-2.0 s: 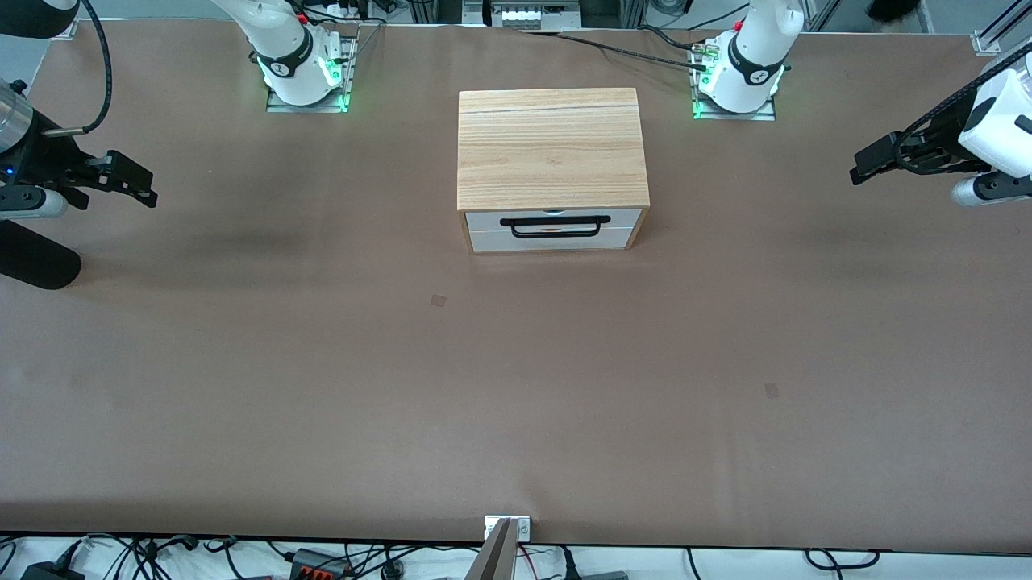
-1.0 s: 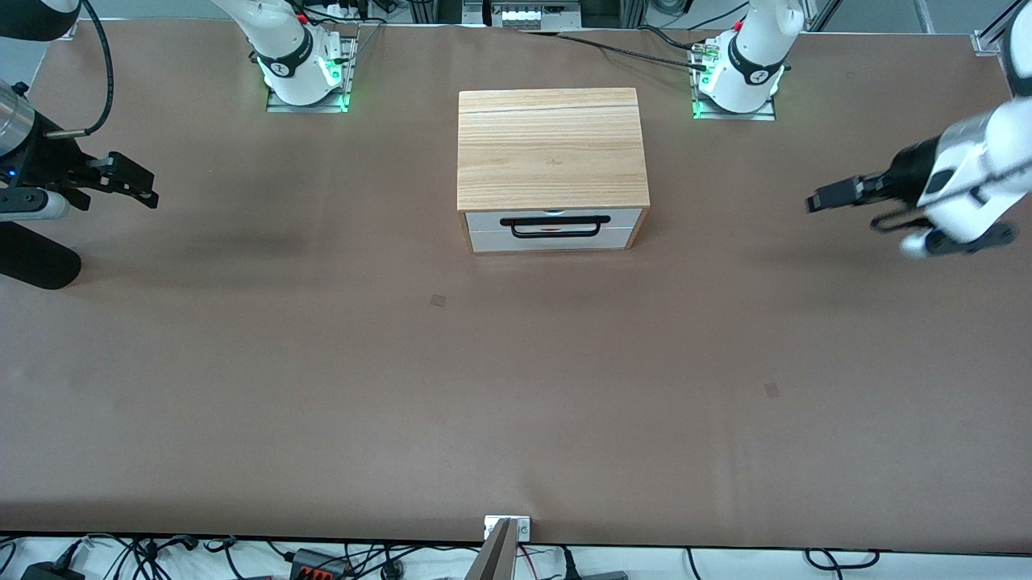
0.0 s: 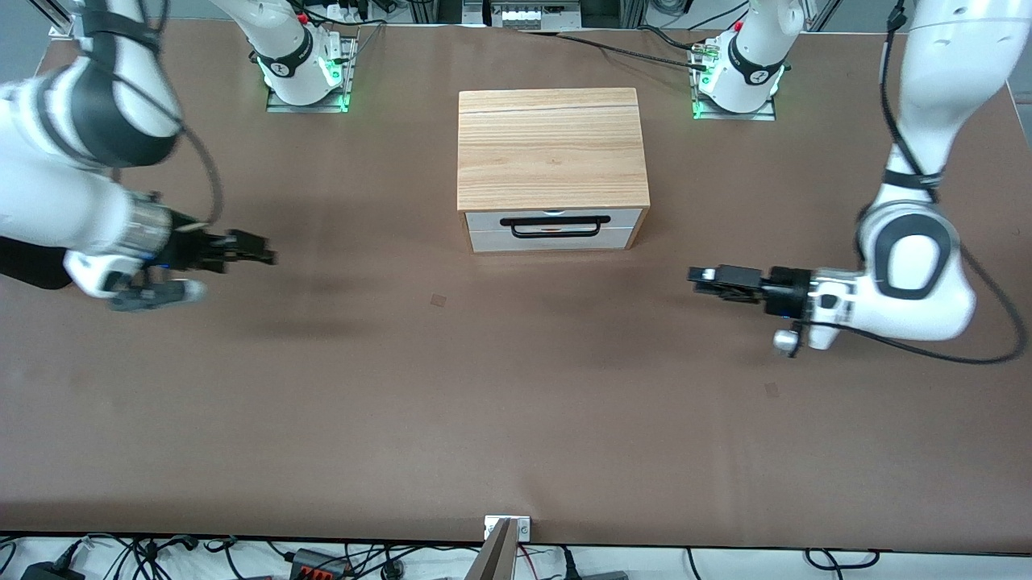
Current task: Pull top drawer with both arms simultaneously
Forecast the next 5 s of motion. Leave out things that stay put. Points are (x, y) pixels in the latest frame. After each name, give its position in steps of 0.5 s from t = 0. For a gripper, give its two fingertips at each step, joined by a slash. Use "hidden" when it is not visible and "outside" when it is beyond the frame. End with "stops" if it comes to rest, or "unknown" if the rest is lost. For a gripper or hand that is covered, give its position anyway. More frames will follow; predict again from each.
white-fronted wooden drawer with black handle: (553, 164) (553, 164) (553, 164) (553, 164) (553, 164) (553, 164) (553, 164) (553, 166) (553, 169) (555, 175) (555, 188)
robot's left gripper: (686, 273)/(691, 285) (650, 255)/(647, 271) (611, 230)/(603, 247) (600, 230)/(593, 250) (591, 226)/(585, 241) (585, 225)/(582, 234) (584, 225)/(581, 232) (582, 234)/(580, 239) (583, 234)/(580, 241) (583, 237)/(581, 241) (583, 253)/(581, 258)
robot's right gripper: (229, 268)/(274, 260) (379, 270)/(411, 255) (459, 282)/(472, 263) (507, 256)/(512, 238) (520, 237)/(523, 221) (529, 229)/(531, 220) (531, 228)/(531, 225) (531, 228)/(532, 226) (532, 232)/(532, 230) (538, 242)/(538, 239) (538, 257)/(538, 254)

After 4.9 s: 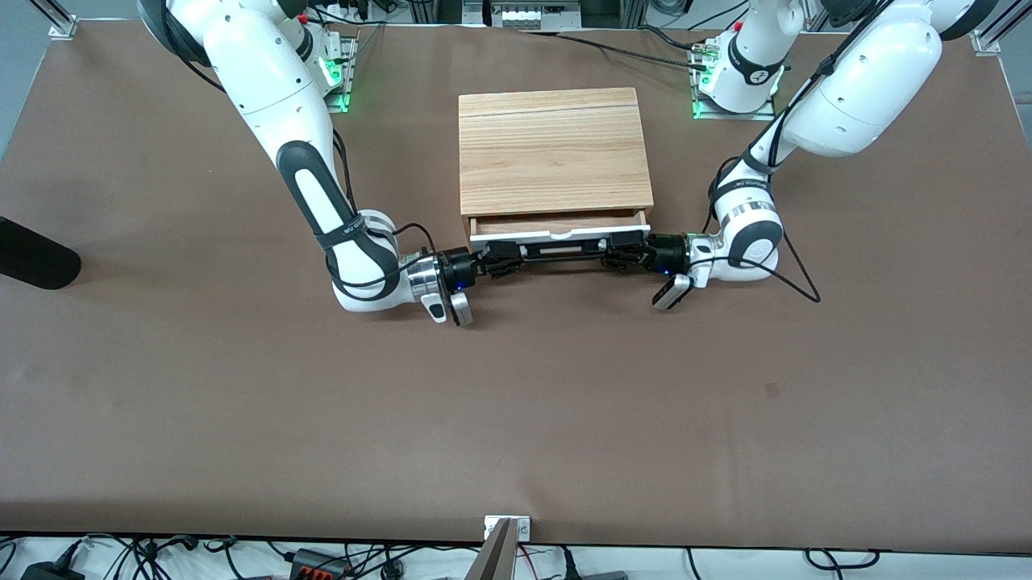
white-fronted wooden drawer with black handle: (555, 184) (556, 202) (556, 215) (557, 221) stops
robot's left gripper: (583, 247)/(581, 251) (584, 269)/(582, 274) (585, 282)/(583, 288) (595, 287)/(589, 308) (608, 306)/(601, 325) (693, 310)/(699, 335) (807, 274)/(839, 307) (884, 237)/(944, 249) (910, 215)/(976, 221) (910, 198)/(978, 204) (905, 177)/(974, 180)
robot's right gripper: (538, 252)/(539, 249) (538, 271)/(538, 269) (539, 284)/(539, 282) (538, 285)/(539, 281) (519, 305)/(524, 289) (477, 322)/(492, 306) (419, 332)/(447, 313) (307, 332)/(350, 315) (194, 316)/(250, 306) (108, 306)/(167, 306) (49, 275)/(111, 280)

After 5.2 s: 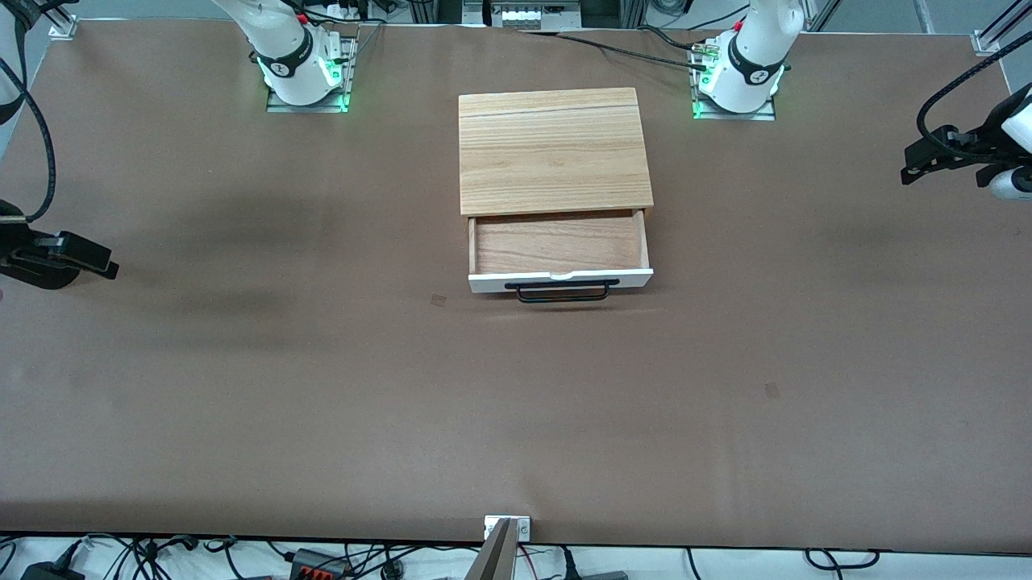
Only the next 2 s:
robot's right gripper: (49, 268)/(112, 272) (70, 234)/(131, 238) (72, 222)/(133, 225) stops

